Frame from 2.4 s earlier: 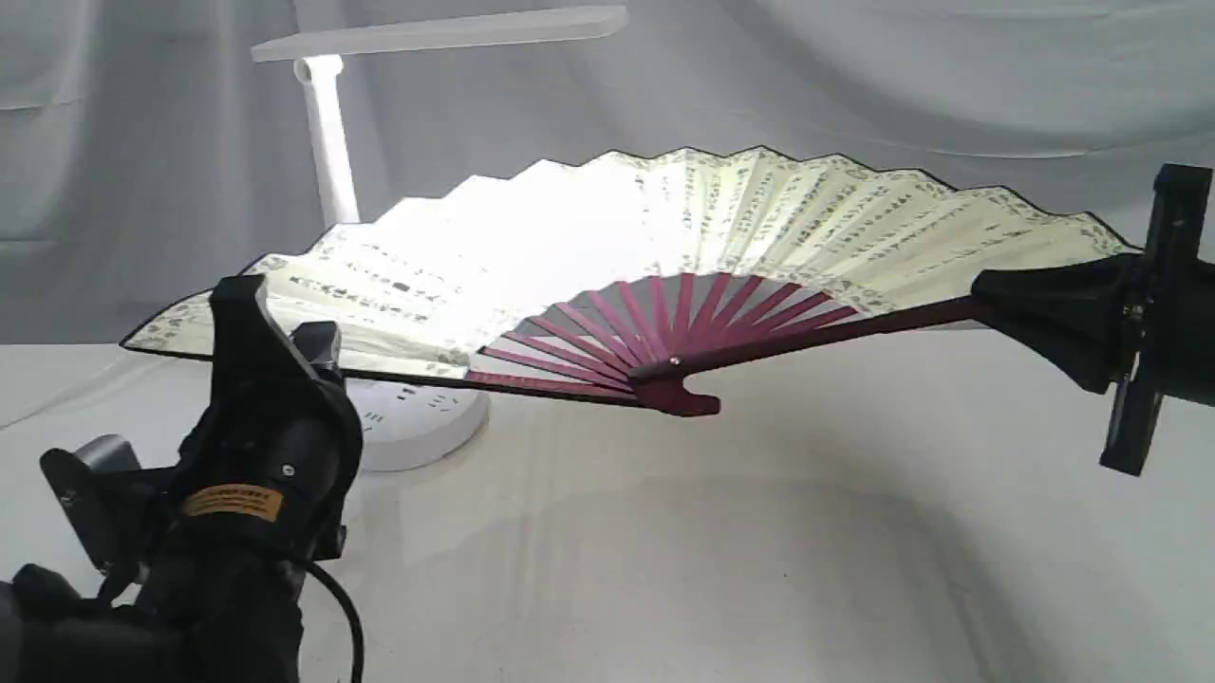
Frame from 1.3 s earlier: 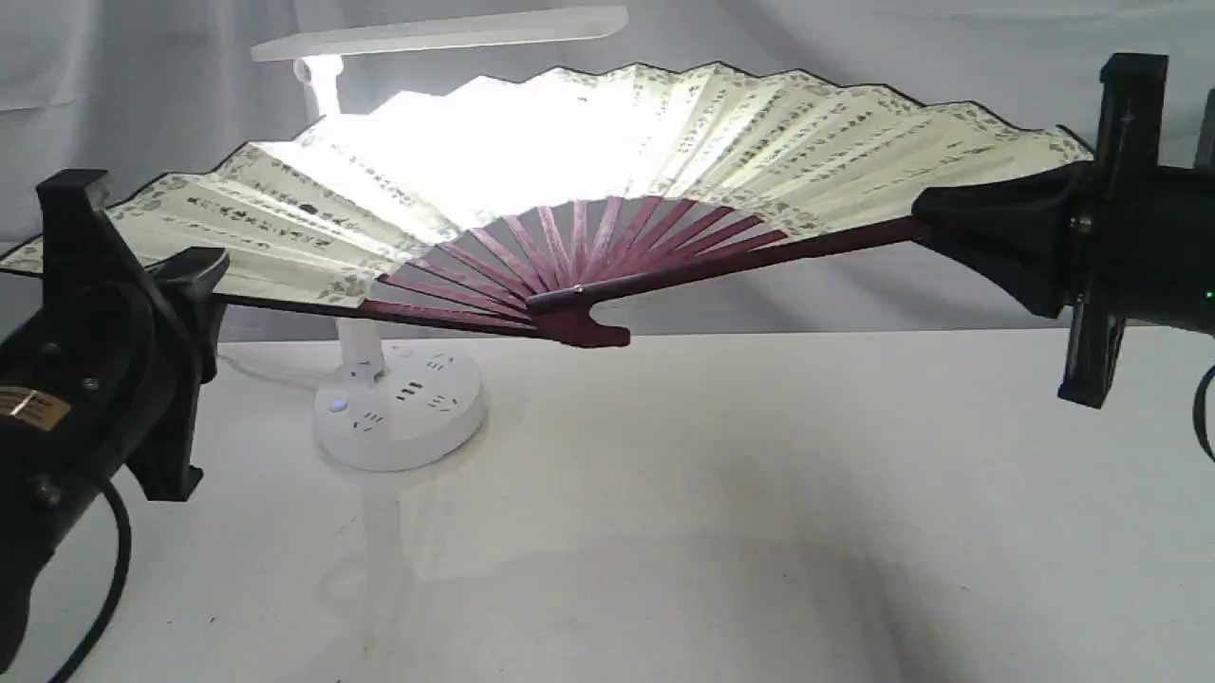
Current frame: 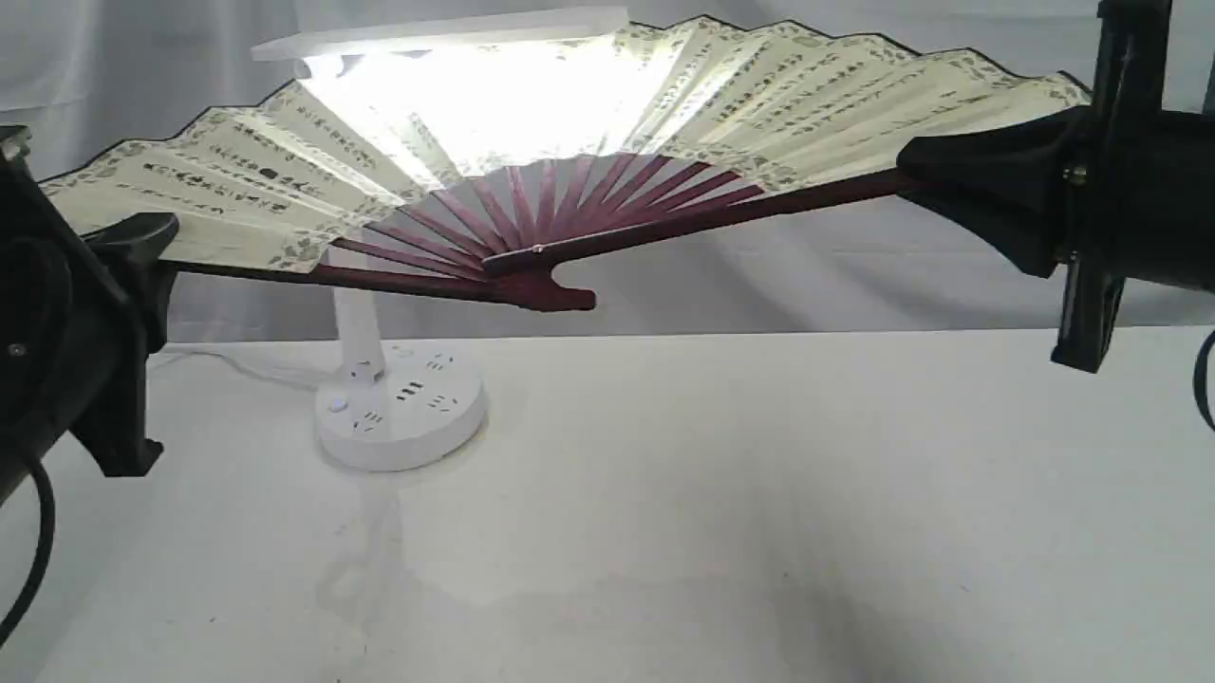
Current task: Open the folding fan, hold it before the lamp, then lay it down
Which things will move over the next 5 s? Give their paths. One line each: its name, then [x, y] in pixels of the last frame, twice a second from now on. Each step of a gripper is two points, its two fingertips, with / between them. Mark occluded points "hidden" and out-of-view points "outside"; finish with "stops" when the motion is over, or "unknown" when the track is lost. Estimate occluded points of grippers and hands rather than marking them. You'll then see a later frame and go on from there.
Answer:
paper folding fan with dark red ribs: [552, 156] [552, 157] [552, 157] [552, 158] [552, 159] [552, 159] [571, 199] [568, 275] [580, 344] [623, 395] [699, 418]
robot's left gripper: [159, 230]/[158, 227] [159, 230]/[158, 227] [159, 230]/[158, 227] [158, 231]/[156, 228] [159, 232]/[157, 229] [159, 233]/[158, 230] [185, 278]/[185, 276] [212, 326]/[211, 323] [266, 406]/[266, 403] [385, 442]/[385, 439] [543, 428]/[543, 426]
robot's right gripper: [914, 157]/[914, 172] [915, 158]/[914, 172] [916, 158]/[916, 173] [916, 158]/[916, 173] [917, 159]/[916, 174] [916, 161]/[916, 176] [919, 184]/[920, 198] [904, 250]/[906, 264] [898, 334]/[901, 349] [971, 389]/[975, 403] [1142, 414]/[1145, 429]

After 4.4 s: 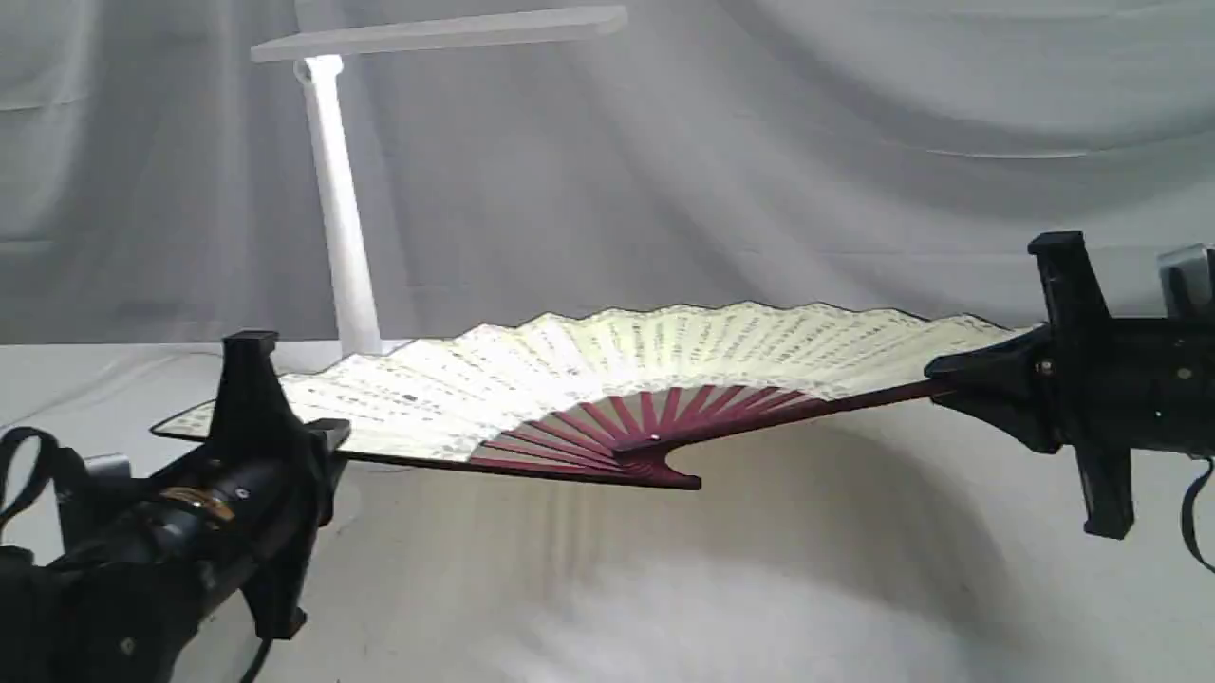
paper folding fan with dark red ribs: [607, 391] [683, 414] [759, 436] [835, 459] [855, 470] [875, 481] [887, 488] stops
robot's left gripper: [349, 435]/[348, 432] [519, 426]/[519, 424] [588, 451]/[588, 449] [582, 487]/[582, 485] [550, 488]/[546, 458] [583, 486]/[581, 418] [556, 505]/[573, 439] [474, 493]/[476, 490] [353, 571]/[353, 571] [207, 651]/[207, 651] outside
robot's right gripper: [944, 380]/[948, 394] [1113, 409]/[1116, 423] [1191, 431]/[1194, 446] [1160, 505]/[1164, 520] [1176, 527]/[1188, 562] [1166, 530]/[1207, 613] [1211, 510]/outside [1077, 490]/[1152, 540] [1052, 564]/[1147, 579] [1081, 639]/[1178, 648] [1182, 656]/[1182, 656]

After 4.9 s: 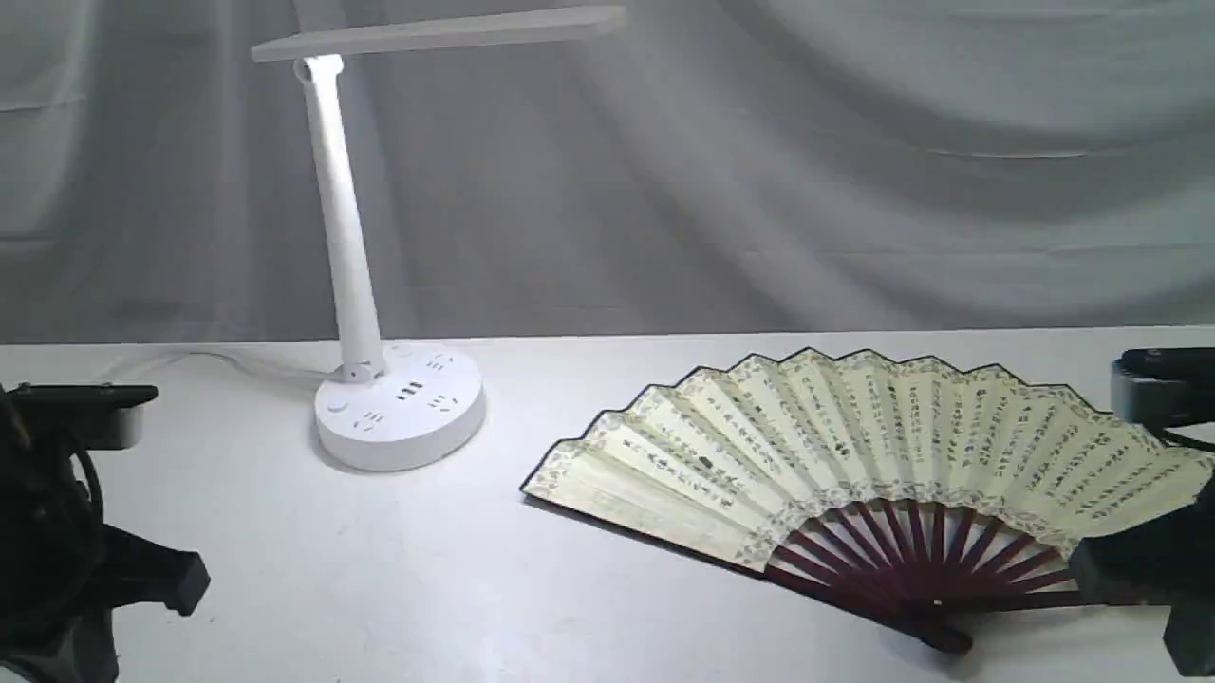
robot's left gripper: outside outside outside outside [93, 652]/[93, 652] outside outside outside outside outside outside
robot's right gripper: [1192, 663]/[1193, 663] [1179, 653]/[1179, 653] outside [1202, 645]/[1202, 645] [1209, 638]/[1209, 638] outside outside outside outside outside outside

